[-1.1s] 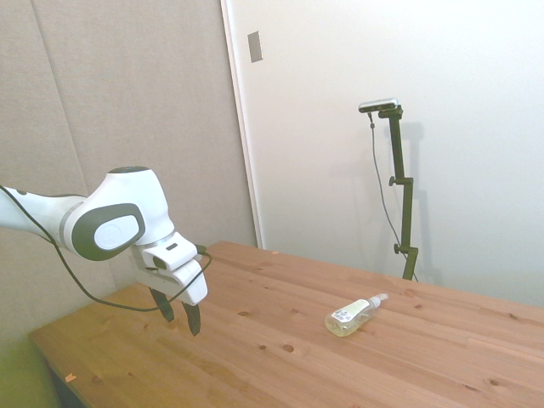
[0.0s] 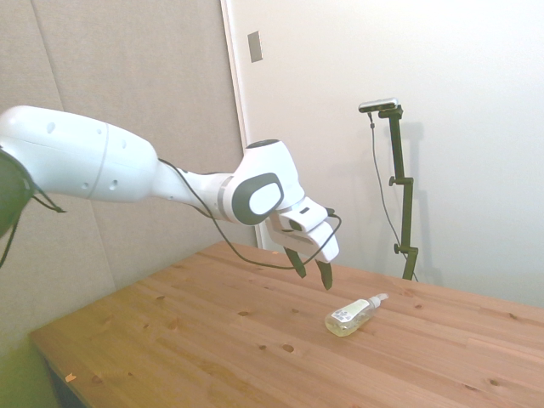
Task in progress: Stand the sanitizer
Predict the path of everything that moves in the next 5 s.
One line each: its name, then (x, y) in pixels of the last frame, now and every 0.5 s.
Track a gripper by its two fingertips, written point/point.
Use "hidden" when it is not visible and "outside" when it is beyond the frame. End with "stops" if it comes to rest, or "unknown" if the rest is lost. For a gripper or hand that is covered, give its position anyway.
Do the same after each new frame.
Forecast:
clear sanitizer pump bottle: (353, 316) (353, 316) (353, 316) (353, 316) (353, 316) (353, 316) (355, 299) (343, 279) (325, 268) (303, 273) (287, 278)
gripper: (323, 286)/(301, 275) (366, 289)/(344, 277) (388, 305)/(365, 293) (393, 313)/(371, 300) (386, 310)/(368, 299) (380, 308)/(371, 303) (378, 287)/(373, 285) (360, 241)/(356, 240) (336, 251)/(332, 250) (310, 248)/(307, 246) (292, 256)/(290, 254)

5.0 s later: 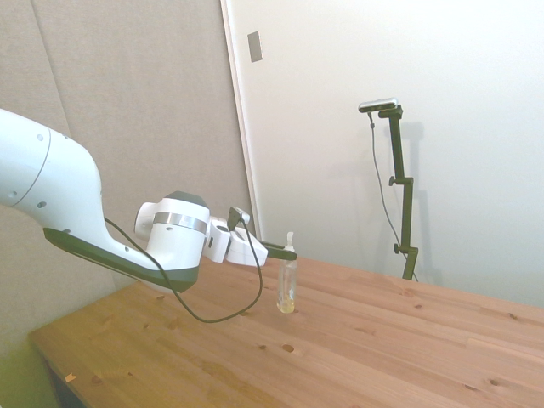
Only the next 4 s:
clear sanitizer pump bottle: (287, 278) (283, 300) (281, 303) (277, 303) (272, 306) stops
gripper: (292, 256)/(290, 254) (290, 279)/(288, 277) (288, 280)/(285, 278) (284, 280)/(282, 277) (281, 282)/(274, 275) (279, 290)/(267, 276) (269, 296)/(256, 283) (253, 302)/(237, 290) (217, 324)/(196, 313)

